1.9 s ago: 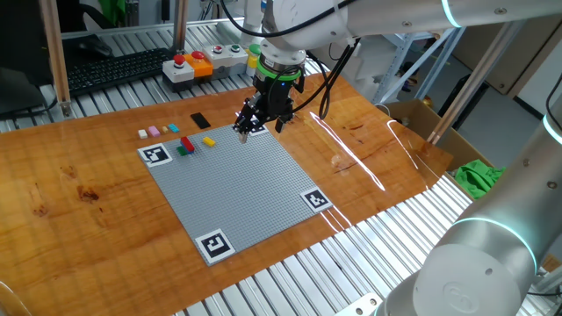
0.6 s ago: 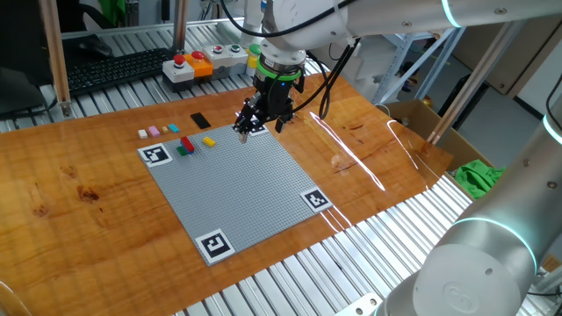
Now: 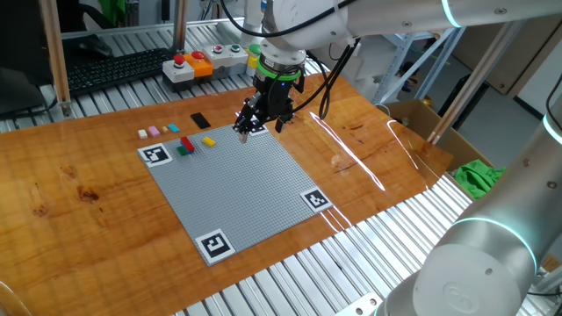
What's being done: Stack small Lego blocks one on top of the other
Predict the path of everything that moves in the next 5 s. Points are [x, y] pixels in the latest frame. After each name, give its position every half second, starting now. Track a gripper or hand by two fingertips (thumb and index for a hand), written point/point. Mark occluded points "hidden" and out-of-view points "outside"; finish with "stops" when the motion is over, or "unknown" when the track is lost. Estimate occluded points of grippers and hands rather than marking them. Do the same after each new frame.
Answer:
gripper: [243, 142]/[277, 132] [243, 142]/[277, 132] [243, 143]/[274, 133] [250, 146]/[262, 142] [250, 149]/[251, 149] [241, 150]/[241, 150] [234, 148]/[234, 148] [227, 144]/[227, 144] stops

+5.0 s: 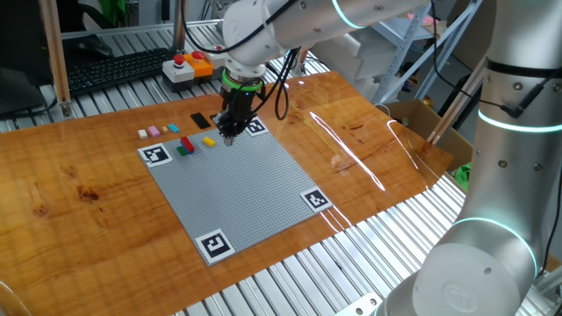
yellow Lego brick: [209, 141] [209, 141] [209, 141] [209, 141] [209, 141] [209, 141] [210, 141] [211, 141] [206, 138] [194, 139] [188, 138]
gripper: [228, 145]/[228, 145] [226, 145]/[226, 145] [214, 143]/[218, 141] [210, 142]/[216, 140] [208, 141]/[213, 139] [208, 143]/[213, 140] [207, 143]/[212, 141] [208, 143]/[211, 141] [203, 139]/[207, 138] [193, 139]/[197, 138] [185, 138]/[189, 137]

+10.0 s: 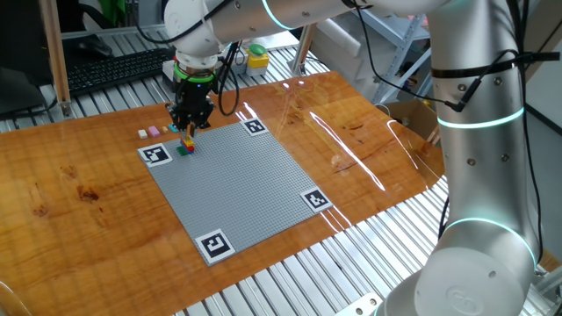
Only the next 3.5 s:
human hand: outside outside outside outside outside outside [128, 31]/[141, 32] [137, 38]/[153, 42]
gripper: [184, 138]/[191, 137] [188, 136]/[189, 136] [190, 137]/[190, 137] [188, 141]/[188, 141] [187, 140]/[187, 140] [190, 136]/[190, 136] [192, 130]/[197, 129] [201, 124]/[201, 124]

